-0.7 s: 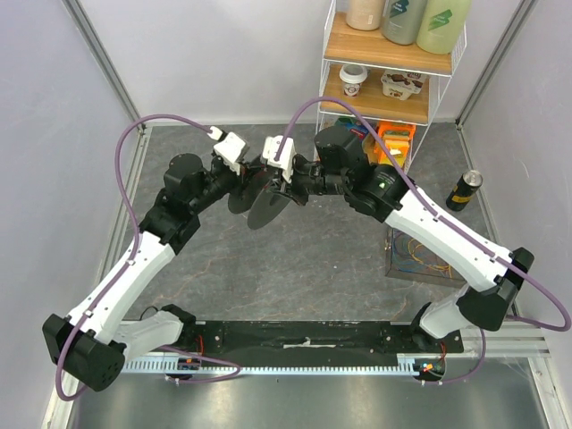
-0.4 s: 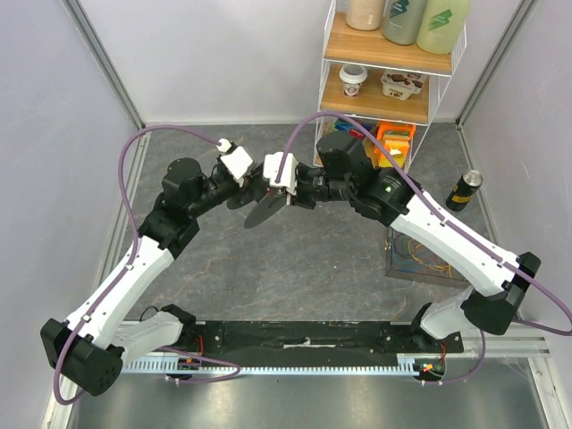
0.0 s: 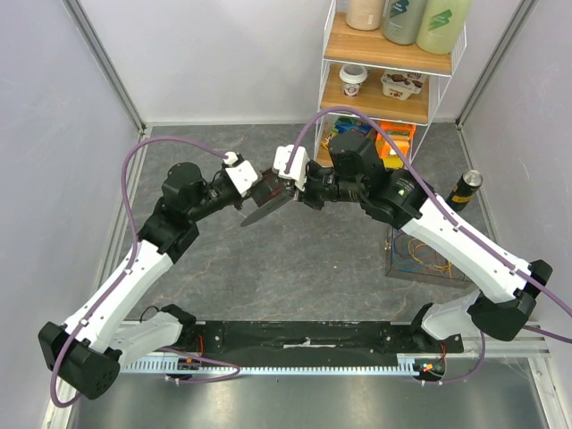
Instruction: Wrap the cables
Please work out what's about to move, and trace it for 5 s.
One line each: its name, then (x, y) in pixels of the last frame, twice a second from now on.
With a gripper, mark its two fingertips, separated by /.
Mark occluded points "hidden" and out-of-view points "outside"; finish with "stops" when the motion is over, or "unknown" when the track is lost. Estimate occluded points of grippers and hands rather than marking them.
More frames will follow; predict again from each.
dark grey cable spool: (263, 194) (267, 202) (273, 212) (274, 214) (272, 211) (267, 195) (263, 184) stops
robot's left gripper: (266, 173)/(266, 173) (269, 185)/(269, 185) (273, 198)/(273, 198) (275, 201)/(275, 201) (274, 201)/(274, 201) (273, 190)/(273, 190) (276, 172)/(276, 172) (281, 183)/(286, 195) (273, 178)/(284, 201) (258, 198)/(267, 220) (260, 218)/(265, 237)
robot's right gripper: (284, 190)/(284, 190) (287, 193)/(287, 193) (302, 204)/(302, 204) (301, 208)/(301, 208) (293, 204)/(293, 204) (284, 189)/(284, 189) (282, 171)/(282, 171) (290, 174)/(290, 174) (292, 175)/(292, 175) (290, 176)/(294, 175) (298, 175)/(307, 175)

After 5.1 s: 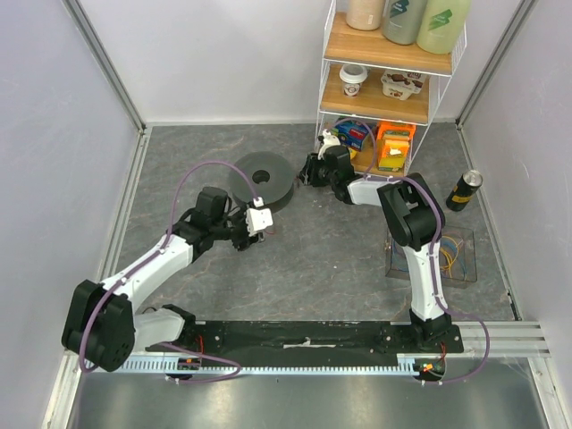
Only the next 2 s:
robot's left gripper: (262, 223)/(265, 240) (264, 229)/(267, 247) (255, 219)/(262, 246) (227, 181)/(247, 205) (207, 198)/(232, 209)
robot's right gripper: (299, 176)/(309, 176) (302, 179)/(314, 179) (307, 178)/(325, 176) (325, 167)/(351, 158) (374, 188)/(405, 179)

